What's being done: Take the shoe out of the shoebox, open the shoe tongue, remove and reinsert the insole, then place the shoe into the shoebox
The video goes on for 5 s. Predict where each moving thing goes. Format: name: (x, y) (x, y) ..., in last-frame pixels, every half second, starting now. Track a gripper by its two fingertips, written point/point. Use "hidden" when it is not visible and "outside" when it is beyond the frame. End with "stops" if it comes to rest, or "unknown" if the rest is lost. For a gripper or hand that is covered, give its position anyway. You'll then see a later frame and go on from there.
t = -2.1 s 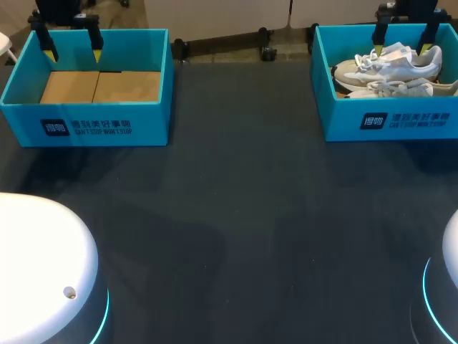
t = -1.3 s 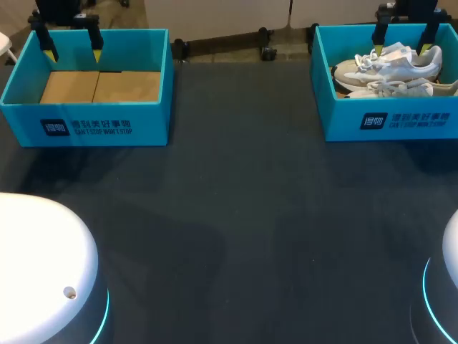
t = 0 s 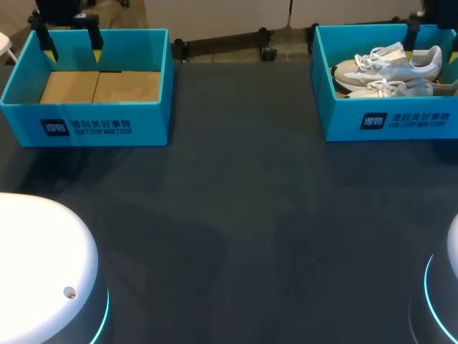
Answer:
robot's right gripper: (409, 62)/(446, 62) (423, 72)/outside (437, 81)/outside (443, 86)/outside (448, 95)/outside (445, 95)/outside (443, 99)/outside (439, 106)/outside (439, 105)/outside (437, 105)/outside (437, 100)/outside

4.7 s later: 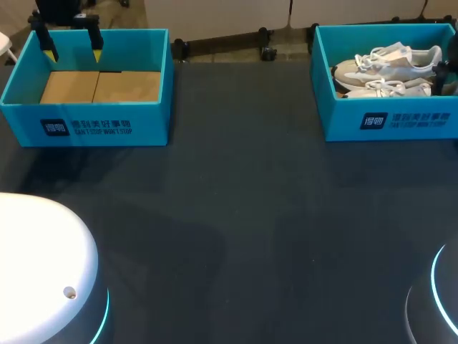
white sneaker: (400, 98) (400, 99) (399, 100) (399, 101) (402, 93) (405, 83) (409, 74) (410, 64) (408, 48) (396, 44) (368, 69)
robot's right gripper: (437, 105)/outside (437, 100)/outside (437, 108)/outside (449, 109)/outside (455, 96)/outside outside outside outside outside outside (434, 71)/(440, 72)

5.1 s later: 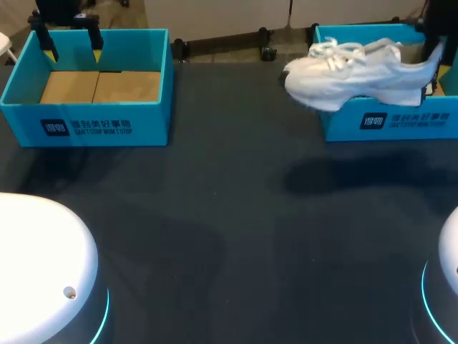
white sneaker: (361, 75) (350, 96) (310, 140) (294, 158) (263, 210) (243, 234) (237, 243) (237, 242) stops
robot's right gripper: (430, 77)/(435, 78) (423, 86)/(429, 86) (366, 141)/(371, 141) (361, 150)/(366, 151) (328, 195)/(333, 196) (309, 218)/(314, 218) (302, 225)/(307, 225) (303, 220)/(308, 220) (300, 222)/(304, 222) (292, 225)/(305, 225) (280, 210)/(321, 211)

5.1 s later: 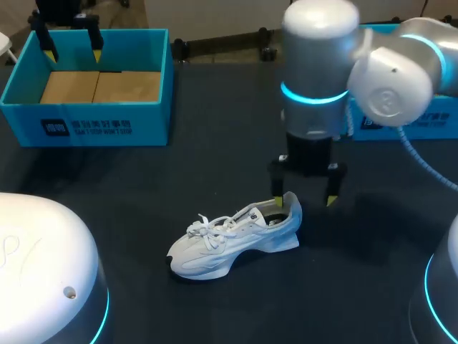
robot's right gripper: (282, 205)/(323, 205) (305, 206)/(341, 196) (322, 197)/(350, 187) (354, 203)/(364, 190) (367, 215)/(366, 191) (373, 220)/(369, 191) (354, 226)/(350, 195) (330, 224)/(323, 194) (320, 222)/(308, 194) (305, 230)/(290, 203) (301, 234)/(286, 207)

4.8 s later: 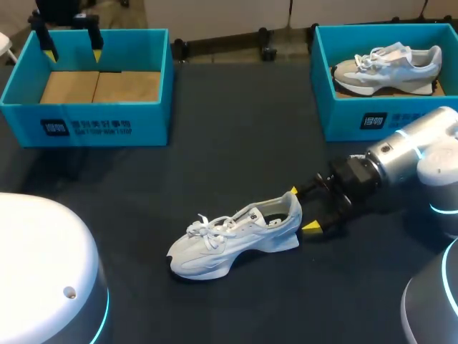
white sneaker: (235, 238) (235, 238) (235, 238) (235, 237) (235, 237) (237, 236) (246, 236) stops
robot's right gripper: (302, 231)/(287, 205) (297, 235)/(282, 207) (292, 236)/(276, 209) (285, 240)/(269, 212) (279, 241)/(265, 215) (280, 242)/(268, 216) (290, 245)/(284, 218) (291, 249)/(288, 221) (292, 247)/(289, 220) (291, 246)/(286, 219) (290, 246)/(286, 218)

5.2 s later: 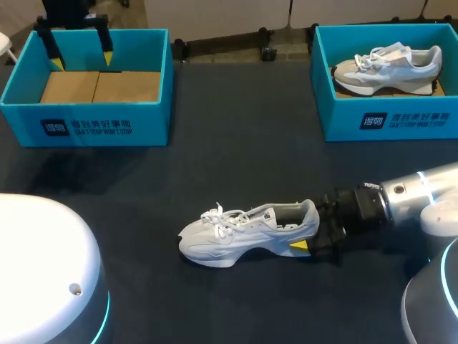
robot's left gripper: (67, 68)/(106, 63) (95, 85)/(137, 83) (111, 89)/(154, 90) (114, 90)/(157, 91) (162, 114)/(207, 118) (192, 132)/(236, 134) (215, 149)/(259, 153) (234, 175)/(276, 185) (241, 194)/(281, 204) (245, 201)/(284, 211) (239, 211)/(277, 221)

